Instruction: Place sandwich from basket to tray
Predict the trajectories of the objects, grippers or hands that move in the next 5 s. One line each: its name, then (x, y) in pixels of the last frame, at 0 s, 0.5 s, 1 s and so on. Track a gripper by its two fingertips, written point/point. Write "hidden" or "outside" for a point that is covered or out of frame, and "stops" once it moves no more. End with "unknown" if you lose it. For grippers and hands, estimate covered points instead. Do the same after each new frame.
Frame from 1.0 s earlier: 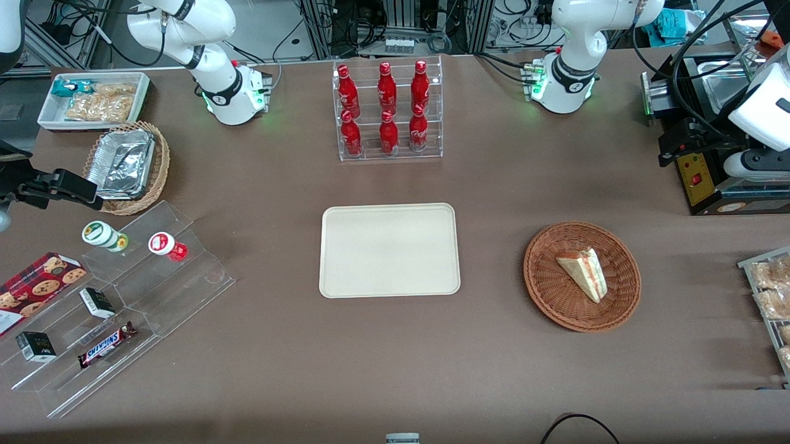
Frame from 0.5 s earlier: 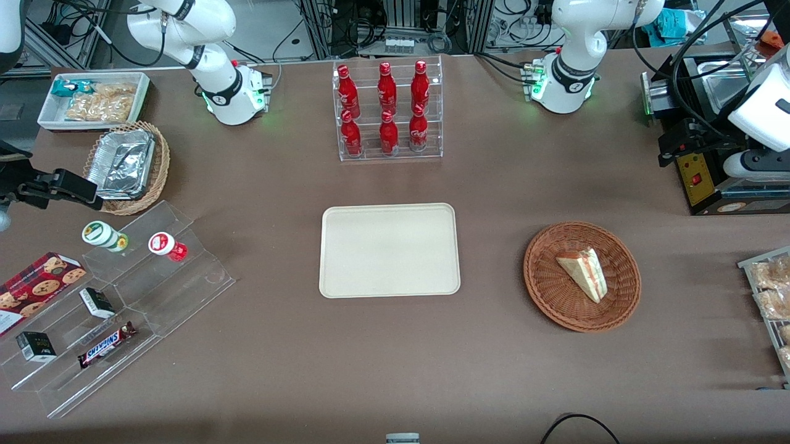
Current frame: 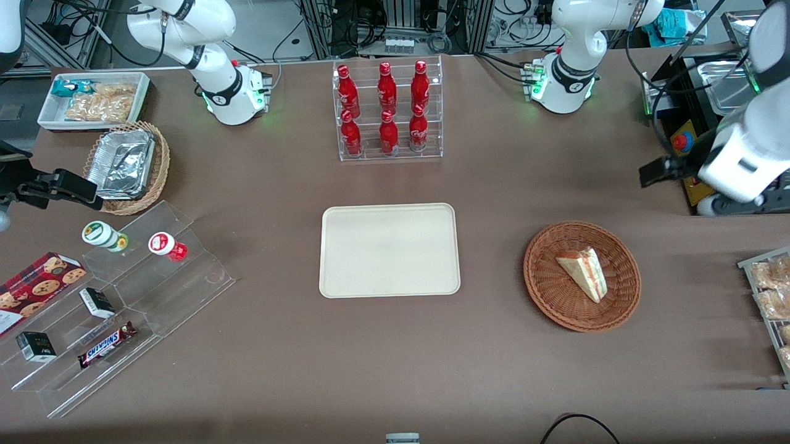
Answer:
wrapped triangular sandwich: (584, 271) (584, 271) (584, 271) (581, 271) (569, 269) (540, 265) (457, 254) (403, 246) (396, 244) stops
gripper: (643, 185)/(691, 177) (612, 243)/(645, 220) (591, 272)/(616, 247) (578, 271)/(601, 248) (580, 267)/(590, 257) (532, 255)/(541, 249) (424, 233)/(434, 230) (398, 233)/(407, 233) (394, 233)/(404, 232) (387, 234)/(410, 231) (452, 242)/(492, 236)

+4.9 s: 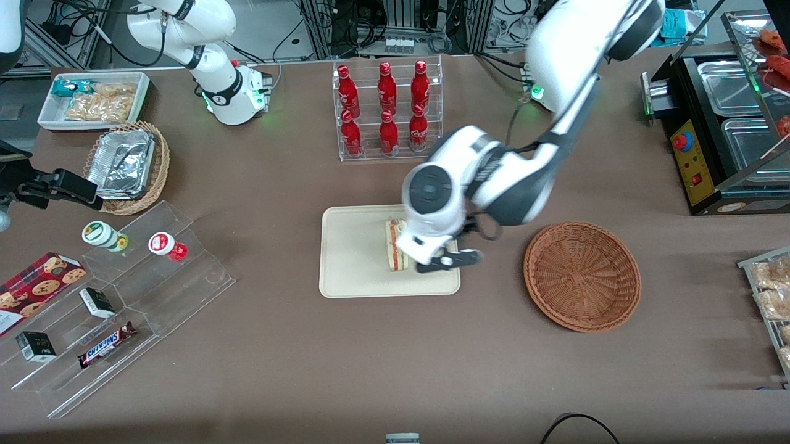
gripper: (428, 240)/(466, 233) (521, 244)/(563, 238) (583, 196)/(630, 190) (615, 166)/(667, 157) (633, 167)/(687, 158) (651, 165)/(705, 158) (652, 165)/(706, 158) (650, 154)/(702, 144) (649, 161)/(702, 152) (656, 166)/(708, 164) (662, 167)/(715, 164)

